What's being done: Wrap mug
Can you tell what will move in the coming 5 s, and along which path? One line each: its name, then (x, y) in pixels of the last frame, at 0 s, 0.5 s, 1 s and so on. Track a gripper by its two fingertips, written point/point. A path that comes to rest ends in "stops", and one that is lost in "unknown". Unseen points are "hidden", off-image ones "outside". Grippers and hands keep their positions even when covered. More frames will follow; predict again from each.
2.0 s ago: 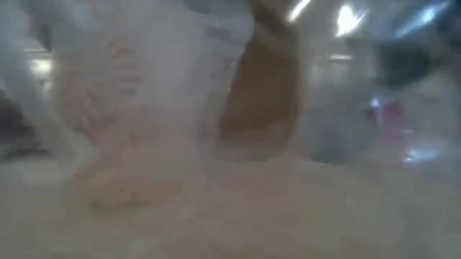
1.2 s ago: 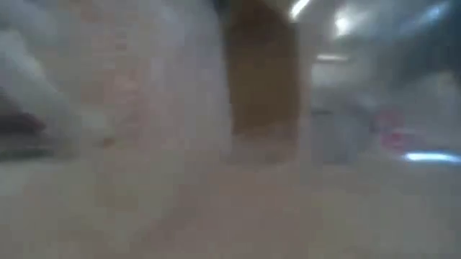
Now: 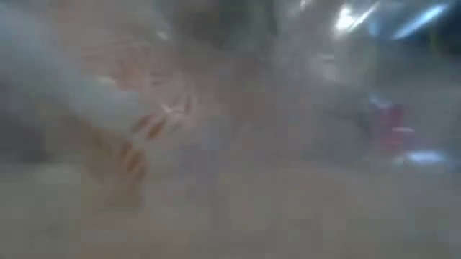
translucent plastic wrap with red print: (216, 129) (209, 137) (209, 137) (207, 137) (198, 140) stops
black gripper: (187, 47)/(223, 54) (162, 133)/(191, 133) (176, 130)/(198, 124) (168, 111)/(192, 106) (147, 129)/(166, 123) (145, 90)/(166, 89) (137, 104)/(160, 101) (128, 131)/(153, 125) (126, 137)/(151, 129) (125, 133)/(167, 123) (124, 127)/(194, 112)

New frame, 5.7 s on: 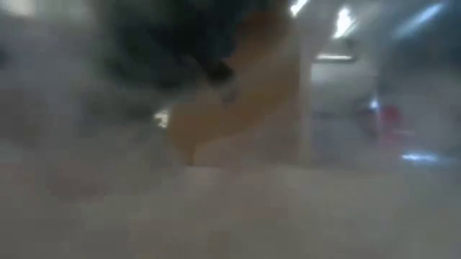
black gripper: (122, 119)/(230, 97) (155, 79)/(230, 78) (188, 40)/(229, 58) (143, 110)/(204, 112) (75, 178)/(215, 135) (55, 139)/(202, 111) (53, 182)/(205, 145) (62, 188)/(206, 149) (70, 186)/(204, 149) (61, 189)/(205, 154) (61, 189)/(201, 154)

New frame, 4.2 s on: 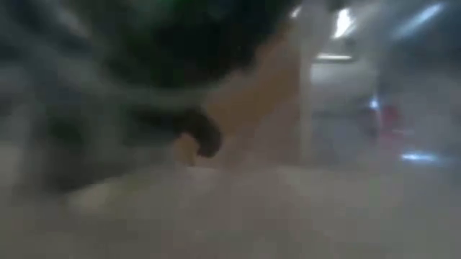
black gripper: (61, 189)/(207, 153) (61, 189)/(203, 154) (61, 189)/(201, 154) (61, 189)/(198, 154) (61, 188)/(195, 156) (61, 186)/(195, 154) (59, 176)/(194, 149) (73, 131)/(192, 116) (98, 68)/(191, 67) (117, 50)/(182, 51) (125, 56)/(179, 54)

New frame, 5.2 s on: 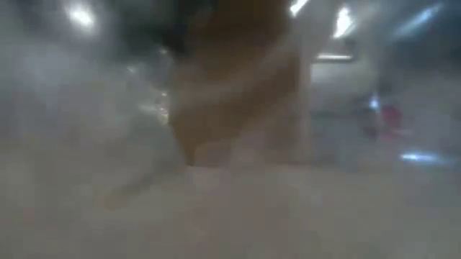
translucent plastic wrap with red print: (202, 144) (202, 144) (205, 144) (205, 144) (209, 142) (213, 139) (216, 137) stops
black gripper: (126, 58)/(180, 54) (126, 58)/(176, 58) (111, 49)/(173, 55) (114, 53)/(172, 65) (108, 49)/(158, 54) (104, 46)/(148, 49) (108, 43)/(146, 56) (96, 22)/(120, 19) (78, 25)/(116, 25) (87, 24)/(149, 24) (91, 21)/(156, 21)

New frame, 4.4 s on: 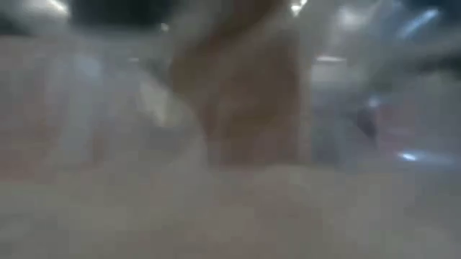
black gripper: (86, 25)/(148, 25) (90, 22)/(155, 22) (94, 18)/(162, 18) (122, 58)/(173, 50) (90, 25)/(126, 18) (132, 38)/(162, 35) (173, 50)/(198, 51) (180, 49)/(203, 53) (151, 43)/(181, 41) (151, 58)/(183, 48) (149, 58)/(179, 52)

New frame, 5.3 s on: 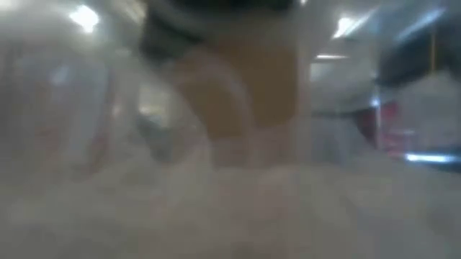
black gripper: (148, 58)/(176, 54) outside outside (137, 40)/(166, 29) (128, 45)/(160, 35) (130, 51)/(161, 36) stops

